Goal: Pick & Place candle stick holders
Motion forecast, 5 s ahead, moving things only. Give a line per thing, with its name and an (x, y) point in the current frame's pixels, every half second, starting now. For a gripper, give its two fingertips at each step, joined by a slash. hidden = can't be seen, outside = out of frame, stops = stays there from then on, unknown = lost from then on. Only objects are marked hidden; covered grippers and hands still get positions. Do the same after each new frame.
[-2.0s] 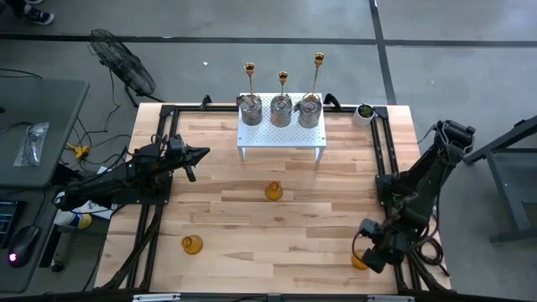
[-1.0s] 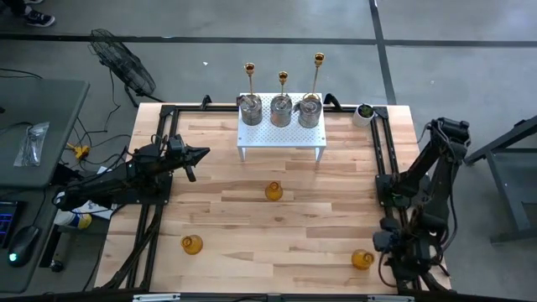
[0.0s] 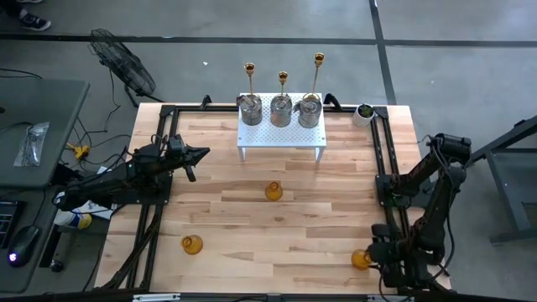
amber glass candlestick holder: (362, 259) (361, 258) (358, 254) (349, 236) (339, 217) (325, 187) (316, 159) hidden hidden hidden (309, 132)
robot's right gripper: (368, 266)/(365, 254) (363, 264)/(361, 252) (361, 262)/(359, 252) (350, 250)/(350, 241) (339, 218)/(341, 210) (325, 185)/(328, 178) (312, 151)/(318, 147) (307, 135)/(314, 132) (309, 127)/(317, 125) (306, 127)/(313, 124) (304, 125)/(312, 122)

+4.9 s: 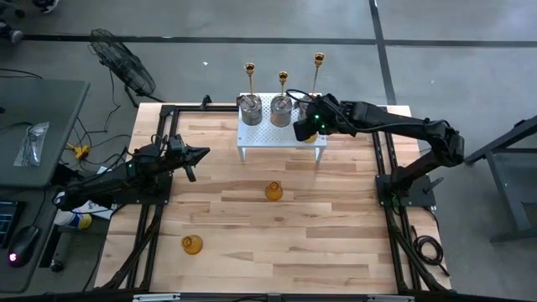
robot's right gripper: (304, 126)/(312, 123) (303, 123)/(315, 120) (306, 121)/(318, 118) (313, 128)/(325, 123) (329, 147)/(338, 140) (339, 167)/(344, 156) (316, 197)/(315, 183) (292, 198)/(295, 185) (285, 202)/(289, 189) (277, 199)/(282, 187) (269, 193)/(275, 182)

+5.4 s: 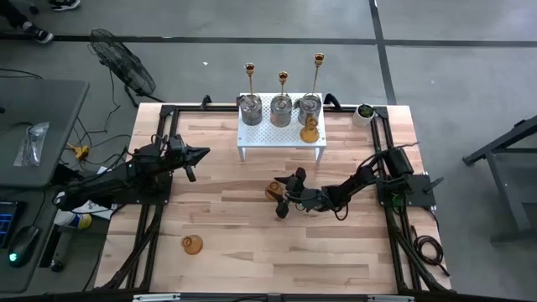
amber glass candlestick holder: (274, 191) (273, 191) (274, 188) (279, 170) (281, 157) (282, 145) (283, 133) stops
robot's right gripper: (267, 191)/(273, 180) (268, 189)/(272, 181) (268, 189)/(271, 183) (274, 167)/(279, 161) (275, 138)/(281, 134) (279, 124)/(285, 121) (279, 124)/(286, 121) (280, 124)/(286, 121) (277, 126)/(287, 121) (277, 124)/(289, 118) (275, 121)/(288, 115)

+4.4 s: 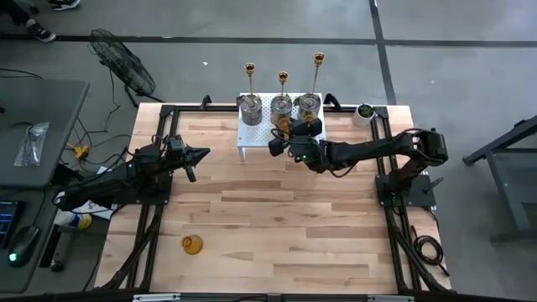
robot's right gripper: (277, 125)/(290, 119) (275, 122)/(288, 116) (275, 119)/(288, 112) (286, 140)/(295, 128) (313, 164)/(315, 155) (331, 170)/(331, 170) (337, 172)/(337, 172) (339, 183)/(339, 183) stops

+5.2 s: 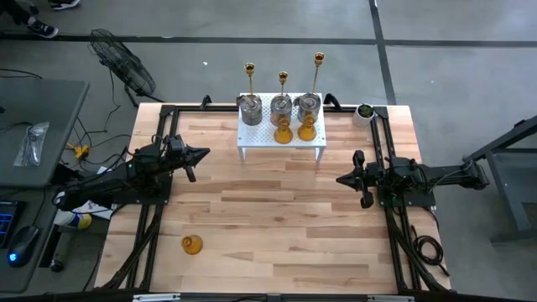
robot's left gripper: (209, 150)/(209, 150) (210, 151)/(210, 151) (211, 156)/(211, 156) (206, 160)/(206, 160) (206, 168)/(206, 172) (206, 173)/(204, 181) (198, 192)/(201, 195) (195, 211)/(195, 217) (180, 240)/(179, 245) (164, 248)/(164, 249) (171, 241)/(171, 241)

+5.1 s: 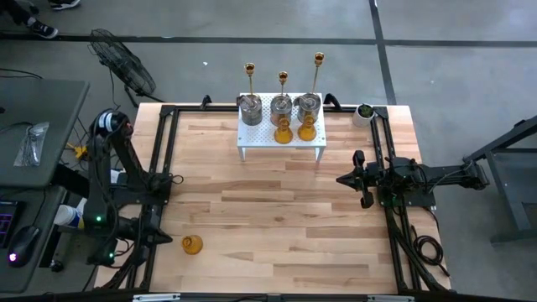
robot's left gripper: (172, 241)/(172, 241) (170, 243)/(170, 244) (173, 241)/(171, 252) (179, 238)/(178, 250) (177, 230)/(177, 242) (177, 231)/(176, 243) (181, 234)/(179, 248) (183, 229)/(182, 246) (186, 235)/(184, 252) (191, 233)/(190, 250) (193, 237)/(192, 254)

